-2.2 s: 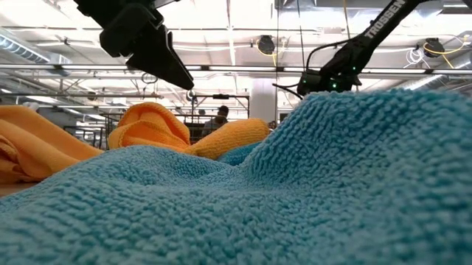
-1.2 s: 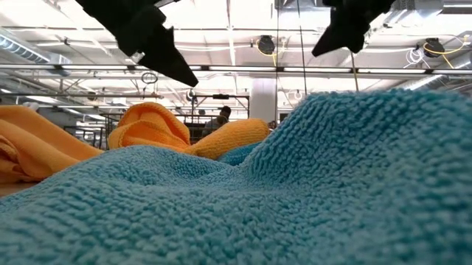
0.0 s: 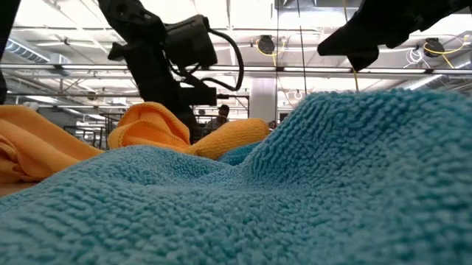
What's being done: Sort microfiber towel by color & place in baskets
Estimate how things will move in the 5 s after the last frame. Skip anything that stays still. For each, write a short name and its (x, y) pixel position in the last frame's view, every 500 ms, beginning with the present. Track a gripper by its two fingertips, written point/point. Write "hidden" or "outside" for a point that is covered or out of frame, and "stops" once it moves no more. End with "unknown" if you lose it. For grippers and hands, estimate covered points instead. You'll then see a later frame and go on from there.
light blue microfiber towel: hidden hidden hidden (243, 129) (248, 120) (252, 112) (251, 108) (254, 106) (254, 104) stops
robot's left gripper: (191, 162)/(195, 171) (189, 183)/(188, 188) (207, 178)/(208, 179) (228, 142)/(228, 142) (241, 108)/(241, 108) (247, 98)/(248, 98) (248, 87)/(249, 88) (237, 100)/(242, 98) (244, 97)/(256, 96) (250, 109)/(257, 111) (252, 110)/(253, 110)
robot's right gripper: (318, 49)/(318, 49) (313, 52)/(313, 52) (308, 63)/(307, 64) (270, 74)/(271, 81) (260, 92)/(269, 100) (253, 97)/(262, 103) (257, 102)/(257, 102) (267, 98)/(268, 98) stops

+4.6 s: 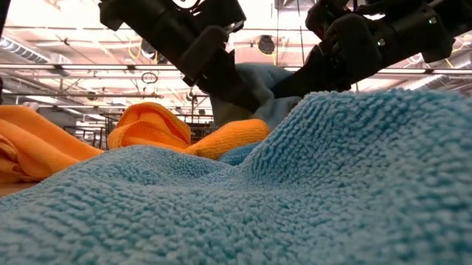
light blue microfiber towel: (254, 102) (254, 102) (225, 82) (197, 85) (175, 91) (172, 111) (170, 131) (168, 146) stops
robot's left gripper: (252, 107)/(257, 109) (251, 111)/(252, 112) (214, 85)/(214, 86) (170, 60)/(171, 60) (169, 93)/(170, 93) (173, 110)/(174, 111) (178, 132)/(180, 133) (169, 128)/(174, 132) (165, 90)/(171, 89) (162, 54)/(157, 40) (152, 35)/(129, 7)
robot's right gripper: (269, 95)/(269, 96) (268, 94)/(268, 96) (268, 92)/(268, 97) (268, 91)/(268, 96) (268, 91)/(268, 96) (268, 93)/(268, 97) (268, 93)/(268, 97) (269, 96)/(269, 99) (269, 95)/(269, 99) (269, 94)/(269, 99) (273, 36)/(265, 54)

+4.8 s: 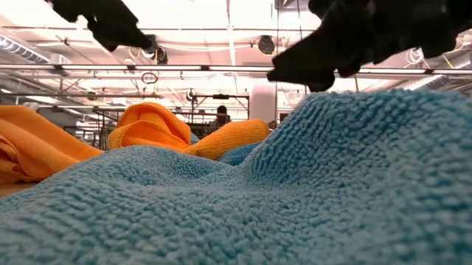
teal microfiber towel: (273, 191) (273, 191) (273, 191) (261, 197) (240, 203) (259, 149) (248, 47) (257, 46) (264, 46) (262, 44) (254, 43)
robot's left gripper: (152, 44)/(137, 23) (157, 59)/(131, 34) (172, 78)/(146, 57) (182, 84)/(163, 69) (187, 86)/(173, 72) (193, 76)/(182, 59) (207, 46)/(198, 19) outside outside outside outside
robot's right gripper: (271, 62)/(266, 75) (293, 9)/(281, 38) (371, 40)/(331, 91) (375, 206)/(320, 202) (322, 244)/(308, 235) (338, 148)/(333, 149) (302, 16)/(301, 17) (284, 9)/(283, 9) (282, 10)/(281, 11) (284, 17)/(284, 17) (277, 14)/(277, 14)

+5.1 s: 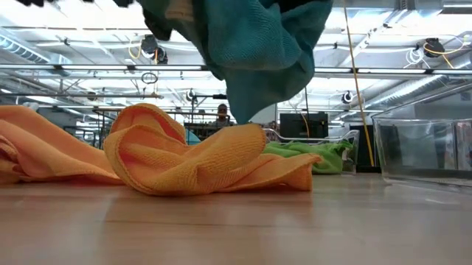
teal microfiber towel: (252, 43) (249, 48) (245, 49) (247, 40) (247, 29) (232, 24) (220, 26) (222, 33) (223, 34) (211, 32) (201, 34)
robot's left gripper: outside (233, 46)/(248, 14) (244, 32)/(246, 28) (247, 18)/(247, 17) (245, 5)/(246, 4) outside outside outside outside outside outside
robot's right gripper: (274, 13)/(274, 13) (265, 14)/(265, 14) (263, 8)/(263, 9) outside/(271, 0) outside/(307, 6) outside/(271, 7) (233, 13)/(247, 19) (243, 24)/(245, 25) (258, 22)/(258, 22) outside (227, 12)/(226, 12)

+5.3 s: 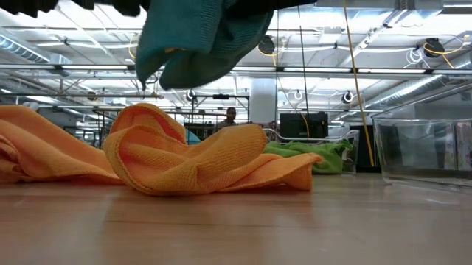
teal microfiber towel: (199, 38) (206, 40) (197, 37) (187, 34) (178, 49) (169, 78) (160, 106) (154, 124) (151, 135) stops
robot's left gripper: (231, 1)/outside outside outside (196, 15)/(196, 14) (184, 60)/(185, 60) (166, 102)/(167, 102) (161, 108)/(164, 108) (160, 110)/(168, 109) (147, 118)/(158, 118) (159, 92)/(169, 88) (169, 59)/(168, 42)
robot's right gripper: (227, 12)/(226, 12) (227, 9)/(227, 10) (244, 26)/(248, 20) (294, 80)/(295, 69) (287, 75)/(288, 65) (284, 76)/(286, 65) (277, 77)/(281, 67) stops

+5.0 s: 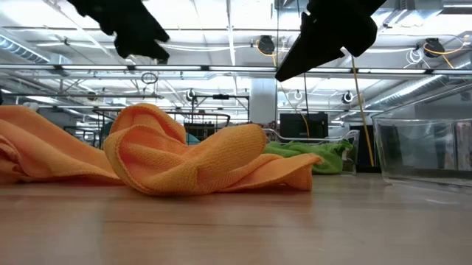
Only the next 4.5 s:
orange microfiber towel: (198, 158) (198, 158) (204, 160) (219, 166) (228, 168) (234, 150) (236, 135) (234, 134) (233, 136) (244, 145)
robot's left gripper: (169, 59)/(168, 42) (164, 62)/(154, 39) (171, 110)/(162, 94) (176, 178)/(174, 188) (187, 195)/(187, 198) (196, 150)/(195, 152) (202, 110)/(201, 113) (201, 105)/(201, 108) (205, 117)/(206, 119) (215, 131)/(216, 133)
robot's right gripper: (278, 77)/(282, 69) (278, 77)/(281, 68) (277, 77)/(280, 68) (271, 74)/(276, 66) (270, 74)/(274, 73) (256, 93)/(264, 99) (258, 123)/(266, 130) (279, 147)/(280, 150) (254, 106)/(252, 111) (279, 128)/(265, 120)

